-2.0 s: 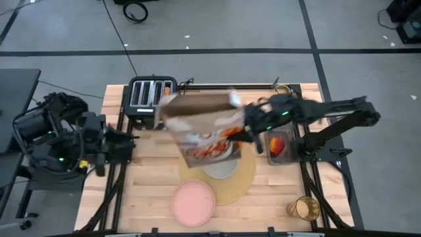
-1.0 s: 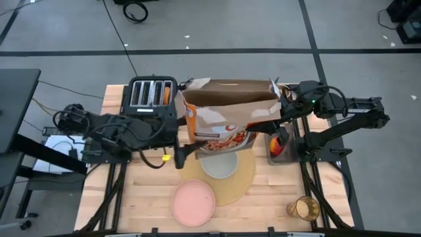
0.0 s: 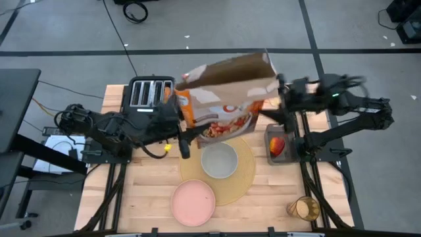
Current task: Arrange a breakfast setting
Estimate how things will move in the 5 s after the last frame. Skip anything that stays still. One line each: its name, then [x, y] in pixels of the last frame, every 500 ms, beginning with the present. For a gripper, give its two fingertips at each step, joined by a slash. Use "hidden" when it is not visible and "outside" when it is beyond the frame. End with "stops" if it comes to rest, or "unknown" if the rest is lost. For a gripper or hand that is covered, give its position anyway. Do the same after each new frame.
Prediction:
orange and white cereal box: [227, 97] [200, 67] [191, 55] [192, 54] [197, 52] [199, 51] [197, 51] [199, 53] [205, 54] [224, 74] [248, 101]
robot's left gripper: [204, 110]/[209, 122] [190, 82]/[196, 96] [188, 77]/[193, 92] [193, 77]/[197, 92] [202, 72]/[207, 86] [196, 73]/[204, 92] [197, 74]/[205, 90] [201, 79]/[206, 91] [196, 80]/[203, 97] [185, 116]/[187, 136] [179, 115]/[184, 129]
robot's right gripper: [259, 111]/[255, 94] [275, 101]/[271, 79] [256, 95]/[246, 73] [256, 93]/[246, 67] [256, 85]/[248, 62] [255, 81]/[249, 61] [248, 84]/[242, 63] [249, 87]/[242, 62] [250, 85]/[245, 64] [268, 92]/[262, 72] [298, 115]/[290, 98]

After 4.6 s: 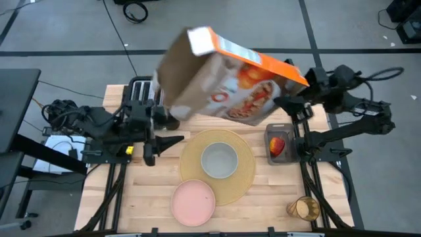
orange and white cereal box: [228, 79] [253, 106] [271, 129] [266, 136] [259, 140] [252, 143] stops
robot's left gripper: [183, 118]/[185, 137] [179, 112]/[186, 125] [190, 117]/[201, 126] [197, 123]/[208, 132] [194, 126]/[206, 135] [192, 128]/[204, 137] [191, 134]/[202, 143] [197, 164]/[208, 173] [217, 160]/[225, 169] [219, 155]/[227, 166] [219, 157]/[226, 169]
robot's right gripper: [275, 96]/[268, 76] [301, 120]/[292, 103] [300, 137]/[293, 121] [294, 141]/[288, 126] [284, 144]/[279, 129] [277, 144]/[272, 131] [276, 143]/[272, 129] [276, 142]/[272, 128] [277, 142]/[272, 128] [280, 142]/[275, 127] [277, 143]/[271, 128]

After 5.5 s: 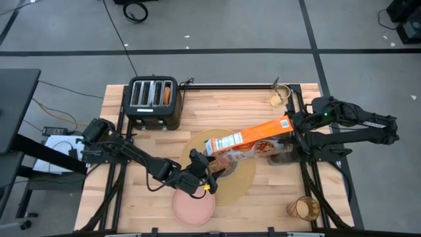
orange and white cereal box: [250, 142] [251, 142] [251, 142] [251, 143] [252, 144] [255, 140] [255, 134] [239, 123] [218, 120] [196, 117] [178, 128]
robot's left gripper: [218, 157]/[226, 168] [224, 153]/[231, 166] [230, 146]/[238, 159] [234, 146]/[238, 153] [237, 144]/[237, 145] [239, 138]/[239, 138] [240, 123]/[240, 123] [230, 111]/[230, 111] [209, 97]/[209, 97] [198, 90]/[198, 90] [177, 110]/[178, 110]
robot's right gripper: [277, 142]/[272, 128] [277, 143]/[272, 129] [275, 144]/[270, 130] [275, 145]/[269, 130] [276, 146]/[270, 129] [283, 140]/[277, 122] [290, 134]/[284, 116] [297, 128]/[292, 110] [293, 124]/[289, 107] [277, 119]/[275, 103] [261, 118]/[261, 103]

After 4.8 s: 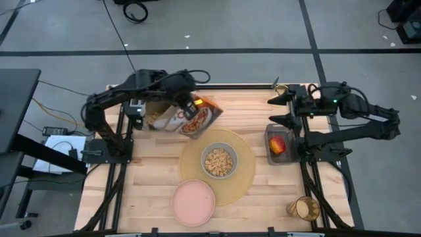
orange and white cereal box: [184, 115] [169, 147] [154, 180] [152, 186] [149, 191] [150, 186] [166, 134] [164, 130] [150, 139] [141, 147] [140, 148]
robot's left gripper: [191, 99]/[191, 99] [175, 119]/[175, 119] [167, 159]/[167, 159] [148, 187]/[148, 187] [140, 194]/[140, 194] [164, 164]/[164, 164] [175, 115]/[175, 115] [174, 105]/[174, 105] [160, 121]/[160, 121] [151, 131]/[151, 131] [152, 128]/[152, 129]
robot's right gripper: [267, 118]/[265, 102] [256, 119]/[255, 104] [252, 124]/[251, 109] [253, 133]/[250, 117] [257, 147]/[251, 130] [262, 156]/[254, 140] [257, 147]/[252, 132] [244, 142]/[244, 127] [240, 139]/[239, 123] [239, 134]/[238, 119] [214, 145]/[214, 129]

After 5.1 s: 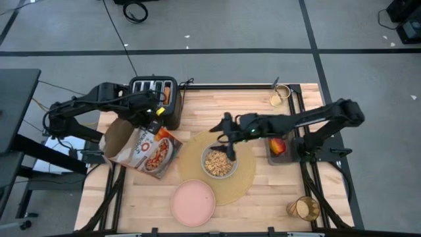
orange and white cereal box: [140, 147] [142, 147] [145, 147] [148, 147] stops
robot's left gripper: [152, 127]/[152, 128] [154, 127]/[154, 127] [156, 126]/[156, 126] [160, 123]/[160, 123] [163, 124]/[170, 122] [157, 130]/[168, 128] [159, 123]/[169, 121] [158, 107]/[165, 106] [161, 100]/[167, 102] [161, 106]/[167, 110] [158, 107]/[165, 111]
robot's right gripper: [208, 148]/[208, 132] [188, 150]/[189, 138] [172, 152]/[172, 146] [170, 147]/[170, 145] [171, 146]/[171, 146] [172, 146]/[172, 145] [171, 145]/[171, 145] [179, 139]/[179, 138] [193, 138]/[193, 132] [193, 141]/[194, 135] [192, 140]/[196, 135]

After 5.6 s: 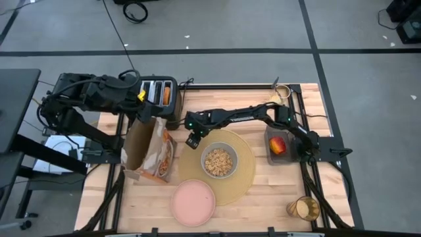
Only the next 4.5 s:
robot's left gripper: [157, 106]/[164, 110] [152, 109]/[159, 114] [144, 104]/[149, 110] [143, 103]/[148, 110] [143, 103]/[148, 110] [143, 103]/[148, 110] [143, 101]/[148, 108] [154, 90]/[160, 96] [187, 82]/[194, 89] [208, 111]/[211, 119]
robot's right gripper: [192, 139]/[195, 134] [193, 141]/[195, 134] [193, 140]/[196, 133] [195, 143]/[196, 137] [195, 142]/[196, 138] [195, 141]/[196, 139] [195, 112]/[197, 109] [207, 94]/[210, 90] [219, 69]/[222, 64] [255, 76]/[258, 70]

